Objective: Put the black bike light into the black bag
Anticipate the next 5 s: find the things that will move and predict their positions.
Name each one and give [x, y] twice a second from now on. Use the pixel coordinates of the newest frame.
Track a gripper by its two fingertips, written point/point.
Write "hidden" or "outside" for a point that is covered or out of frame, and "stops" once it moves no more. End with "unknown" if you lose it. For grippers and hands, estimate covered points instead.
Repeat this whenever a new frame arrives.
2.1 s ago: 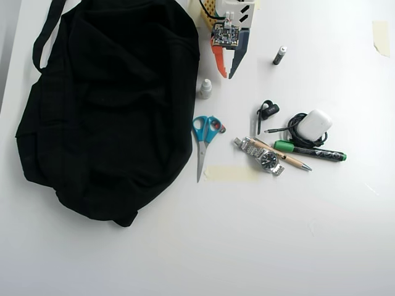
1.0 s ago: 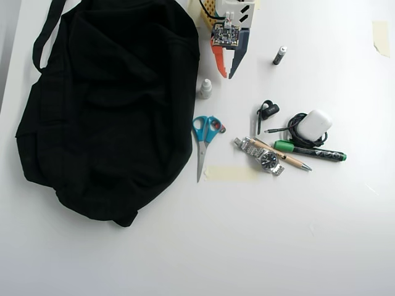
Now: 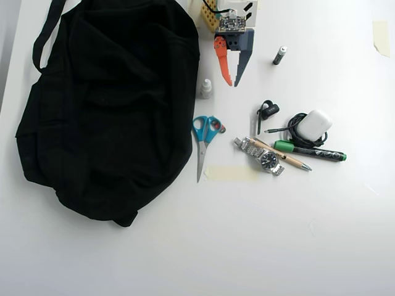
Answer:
orange and grey gripper: [231, 86]/[235, 86] [248, 85]/[253, 85] [268, 80]/[273, 80] [276, 95]/[288, 92] [246, 108]/[290, 99] [232, 104]/[284, 97] [236, 110]/[284, 103] [234, 112]/[283, 108] [235, 106]/[285, 109] [243, 100]/[289, 110] [243, 100]/[287, 116]

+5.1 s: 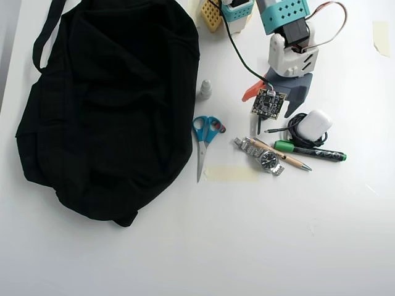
orange and grey gripper: [243, 101]/[286, 117] [247, 101]/[287, 120] [244, 102]/[283, 121] [243, 105]/[281, 122] [247, 109]/[280, 125] [252, 110]/[281, 124] [253, 109]/[282, 120] [254, 108]/[282, 117] [251, 107]/[278, 118] [253, 109]/[276, 118] [259, 112]/[275, 118]

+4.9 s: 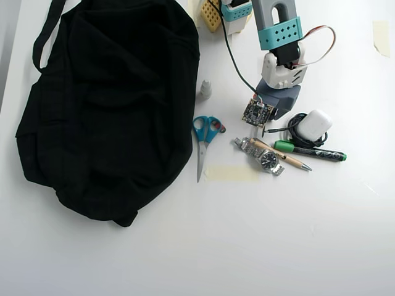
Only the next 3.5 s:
black bike light: [268, 115] [265, 108] [251, 103] [194, 106] [146, 104] [112, 93] stops
orange and grey gripper: [260, 113]/[275, 120] [256, 107]/[273, 112] [242, 102]/[259, 107] [187, 103]/[202, 113] [140, 87]/[159, 111] [106, 48]/[140, 96] [246, 52]/[252, 53] [248, 79]/[254, 79]

